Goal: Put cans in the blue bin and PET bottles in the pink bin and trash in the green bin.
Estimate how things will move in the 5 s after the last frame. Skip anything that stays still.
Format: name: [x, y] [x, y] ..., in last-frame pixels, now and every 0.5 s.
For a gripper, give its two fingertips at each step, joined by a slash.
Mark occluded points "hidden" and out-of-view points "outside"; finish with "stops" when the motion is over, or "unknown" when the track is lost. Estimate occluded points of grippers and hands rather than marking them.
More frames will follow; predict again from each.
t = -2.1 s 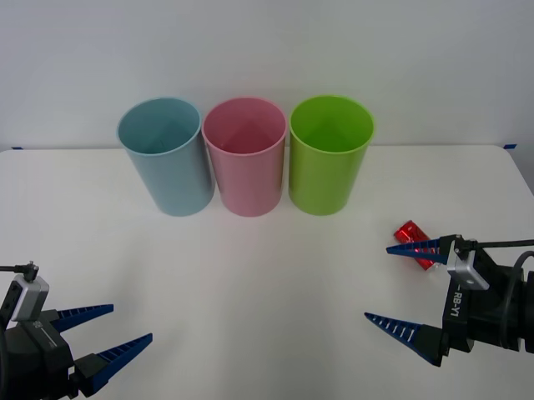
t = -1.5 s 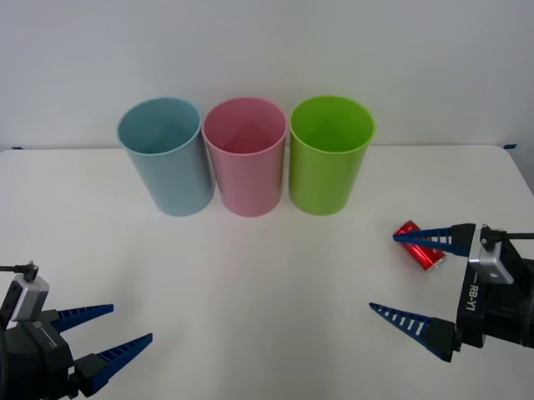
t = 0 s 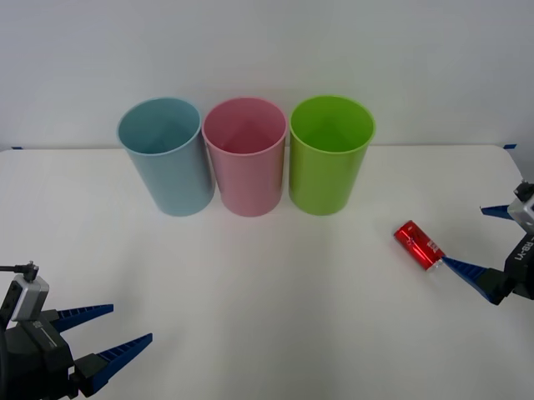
red soda can: [420, 246] [420, 246] [420, 246] [420, 246] [420, 246] [420, 246] [420, 246] [420, 246] [418, 247] [416, 239] [416, 219]
robot's right gripper: [446, 258]/[483, 213] [454, 255]/[491, 214] [442, 261]/[477, 224] [430, 260]/[466, 227] [418, 256]/[453, 228] [402, 255]/[435, 229] [398, 256]/[432, 230] [396, 258]/[429, 232] [402, 256]/[421, 241] [405, 249]/[409, 246] [402, 219]/[405, 216]

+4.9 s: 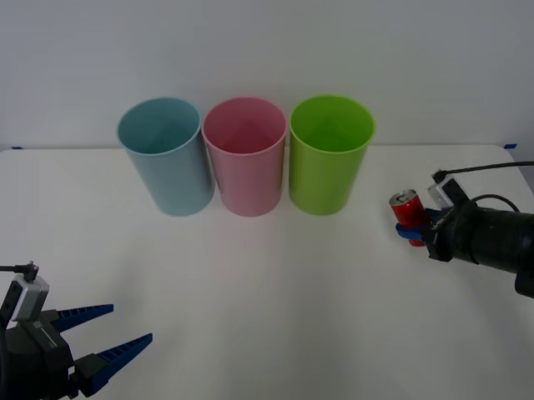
red soda can: [412, 218] [438, 223] [444, 218] [396, 145] [308, 81] [215, 54] [156, 63] [143, 79] [147, 97] stops
robot's right gripper: [400, 222]/[404, 218] [420, 227]/[424, 222] [416, 218]/[418, 212] [369, 144]/[373, 138] [282, 82]/[287, 77] [190, 56]/[196, 52] [142, 68]/[148, 64] [133, 85]/[138, 81] [140, 101]/[145, 97] [140, 99]/[145, 95] [138, 99]/[148, 92]

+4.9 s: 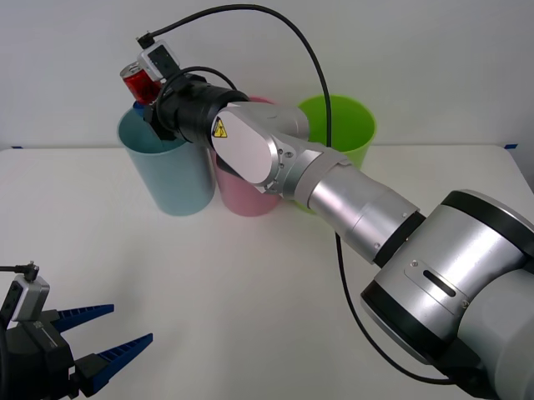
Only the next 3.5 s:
robot's right gripper: [139, 98]/[146, 93] [125, 108]/[160, 82] [122, 108]/[160, 81] [129, 54]/[174, 27] [252, 83]/[295, 44] [341, 181]/[377, 129] [377, 276]/[403, 215] [397, 330]/[415, 261]

